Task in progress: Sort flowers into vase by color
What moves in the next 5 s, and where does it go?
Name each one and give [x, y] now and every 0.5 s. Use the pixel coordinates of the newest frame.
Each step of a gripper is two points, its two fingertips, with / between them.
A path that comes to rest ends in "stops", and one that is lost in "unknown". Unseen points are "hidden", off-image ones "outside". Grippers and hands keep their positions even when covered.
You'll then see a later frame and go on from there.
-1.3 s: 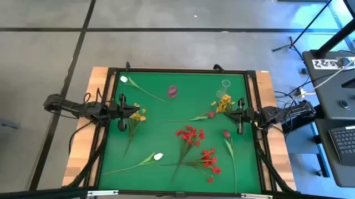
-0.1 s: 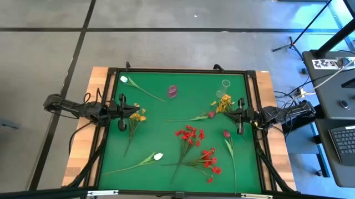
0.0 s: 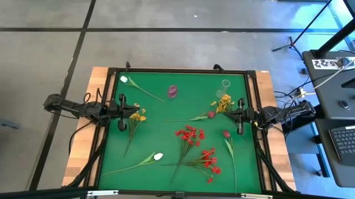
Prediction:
robot's right gripper: [224, 114]/[224, 114] [224, 114]/[224, 114] [224, 114]/[224, 114] [226, 115]/[226, 115] [231, 108]/[231, 108] [228, 104]/[228, 104] [229, 115]/[229, 115] [229, 122]/[231, 119] [232, 121]/[238, 117] [229, 122]/[235, 118] [226, 123]/[232, 121]

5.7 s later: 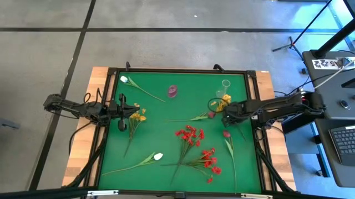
yellow flower bunch: [228, 112] [227, 112] [226, 113] [225, 98] [224, 83] [229, 70] [231, 64] [230, 64] [228, 68] [227, 72] [226, 74]
robot's right gripper: [230, 122]/[236, 119] [230, 123]/[235, 121] [231, 122]/[232, 122] [225, 117]/[226, 117] [219, 100]/[219, 100] [227, 77]/[227, 77] [228, 70]/[229, 70] [226, 68]/[226, 68] [225, 73]/[227, 72] [226, 77]/[233, 73] [231, 86]/[237, 81]

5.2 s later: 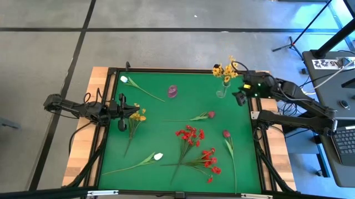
robot's right gripper: [233, 94]/[239, 89] [239, 111]/[245, 109] [230, 104]/[233, 101] [222, 105]/[222, 98] [213, 128]/[215, 121] [220, 136]/[224, 131] [218, 133]/[222, 127] [217, 133]/[221, 126] [216, 129]/[220, 122] [214, 129]/[218, 123] [212, 131]/[216, 124]

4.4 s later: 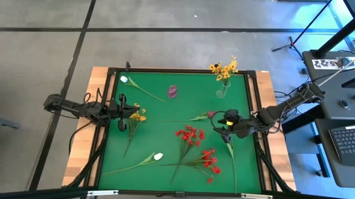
yellow flower bunch: [135, 123] [135, 123] [135, 123] [135, 123] [135, 123] [135, 123] [135, 123] [135, 123] [135, 123] [138, 121] [145, 109]
robot's left gripper: [139, 109]/[139, 109] [139, 109]/[139, 109] [138, 105]/[138, 105] [136, 107]/[136, 107] [131, 116]/[131, 116] [129, 121]/[130, 122] [126, 127]/[131, 130] [126, 129]/[131, 133] [129, 135]/[134, 137] [133, 132]/[134, 133] [143, 123]/[143, 123]

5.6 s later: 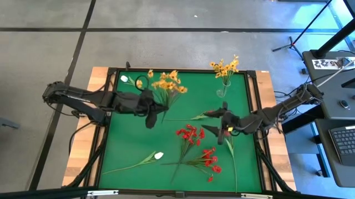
yellow flower bunch: [168, 91] [173, 87] [179, 88] [182, 91] [184, 92] [187, 88] [204, 76] [227, 64] [236, 62] stops
robot's left gripper: [168, 107]/[168, 107] [178, 105]/[178, 105] [185, 106]/[185, 106] [189, 109]/[189, 110] [189, 110]/[189, 110] [187, 107]/[187, 111] [178, 100]/[178, 106] [177, 102]/[178, 108] [176, 102]/[177, 108] [176, 102]/[177, 107] [180, 101]/[181, 107]
robot's right gripper: [202, 124]/[204, 114] [194, 116]/[194, 106] [187, 117]/[187, 107] [186, 117]/[187, 108] [186, 115]/[186, 114] [187, 113]/[187, 113] [204, 97]/[204, 96] [223, 85]/[223, 85] [230, 80]/[230, 80] [230, 79]/[230, 79] [230, 77]/[231, 77]

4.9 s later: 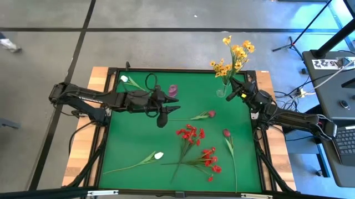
yellow flower bunch: [236, 60] [234, 59] [231, 63] [229, 66] [230, 69] stops
robot's left gripper: [179, 101]/[180, 107] [181, 101]/[182, 107] [181, 101]/[182, 107] [181, 101]/[182, 107] [180, 101]/[182, 107] [179, 102]/[181, 107] [178, 102]/[179, 108] [172, 101]/[174, 106] [161, 98]/[164, 103] [156, 98]/[159, 102] [148, 96]/[151, 99]
robot's right gripper: [230, 77]/[230, 77] [230, 75]/[230, 75] [228, 77]/[229, 76] [225, 81]/[227, 80] [223, 83]/[228, 79] [225, 87]/[231, 81] [229, 89]/[235, 83] [230, 95]/[233, 89] [231, 102]/[231, 94] [220, 114]/[220, 105] [212, 122]/[213, 112]

